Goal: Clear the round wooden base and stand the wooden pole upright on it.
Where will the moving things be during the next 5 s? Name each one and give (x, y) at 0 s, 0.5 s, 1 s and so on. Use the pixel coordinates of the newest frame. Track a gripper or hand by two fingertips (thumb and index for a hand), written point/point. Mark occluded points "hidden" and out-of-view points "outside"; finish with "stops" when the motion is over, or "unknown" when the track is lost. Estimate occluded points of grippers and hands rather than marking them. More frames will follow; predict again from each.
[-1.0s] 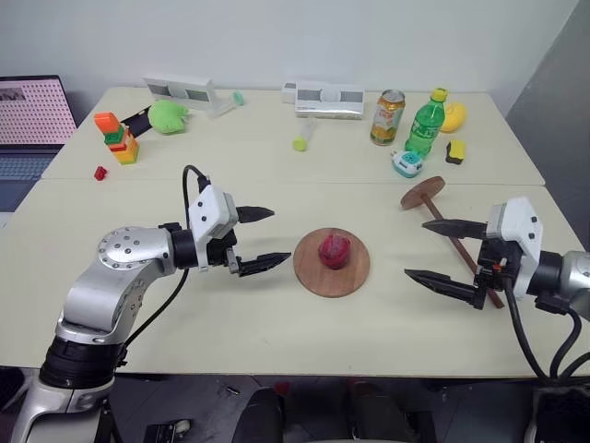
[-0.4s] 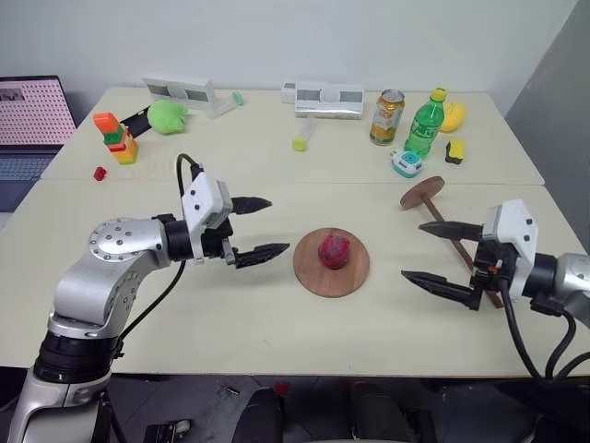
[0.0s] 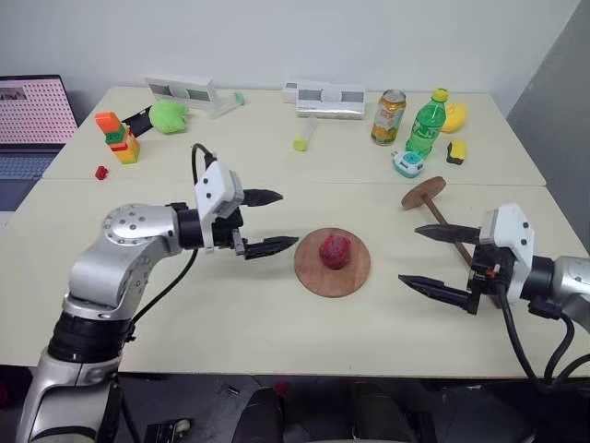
dark red round fruit: (335, 251) (335, 251) (335, 251) (325, 237) (235, 171) (236, 182) (237, 189) hidden hidden (221, 190) (221, 190)
wooden pole with disc top: (446, 228) (446, 228) (446, 228) (446, 228) (446, 228) (446, 228) (445, 227) (441, 225) (437, 222) (437, 222) (435, 181)
left gripper: (283, 197)/(299, 238) (331, 217)/(333, 258) (354, 236)/(353, 275) (338, 228)/(343, 252) (239, 163)/(256, 169) (227, 167)/(251, 170) (223, 163)/(253, 170) (262, 190)/(271, 218) (301, 217)/(289, 266) (307, 224)/(297, 273) (313, 216)/(305, 264)
right gripper: (414, 230)/(398, 276) (401, 221)/(386, 272) (399, 218)/(383, 268) (399, 214)/(379, 262) (396, 209)/(375, 256) (399, 206)/(376, 250) (404, 207)/(383, 247) (421, 222)/(410, 246) (439, 236)/(437, 246) (438, 237)/(437, 245) (431, 202)/(428, 209)

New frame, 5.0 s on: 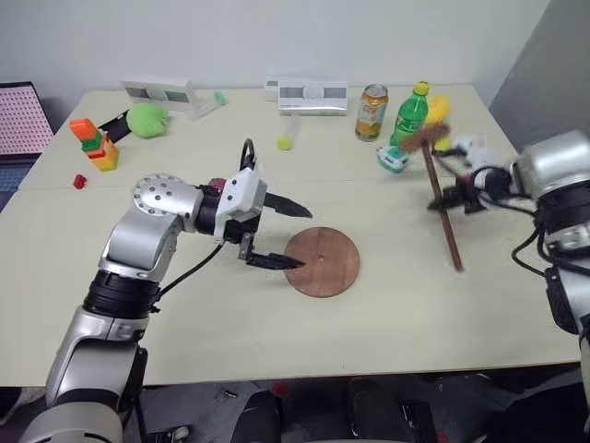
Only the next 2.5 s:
wooden pole with disc top: (435, 181) (377, 111) (355, 147) (344, 169) (329, 184) (326, 186)
left gripper: (313, 216)/(305, 264) (286, 238)/(284, 282) (285, 244)/(285, 289) stops
right gripper: (431, 202)/(428, 209) (346, 157)/(338, 162) (329, 185)/(322, 192) (323, 202)/(317, 209) (315, 213)/(310, 221) (314, 214)/(309, 221)
human hand: outside outside (581, 244)/(587, 259) (578, 243)/(586, 259) (572, 238)/(583, 257) (567, 234)/(578, 252)

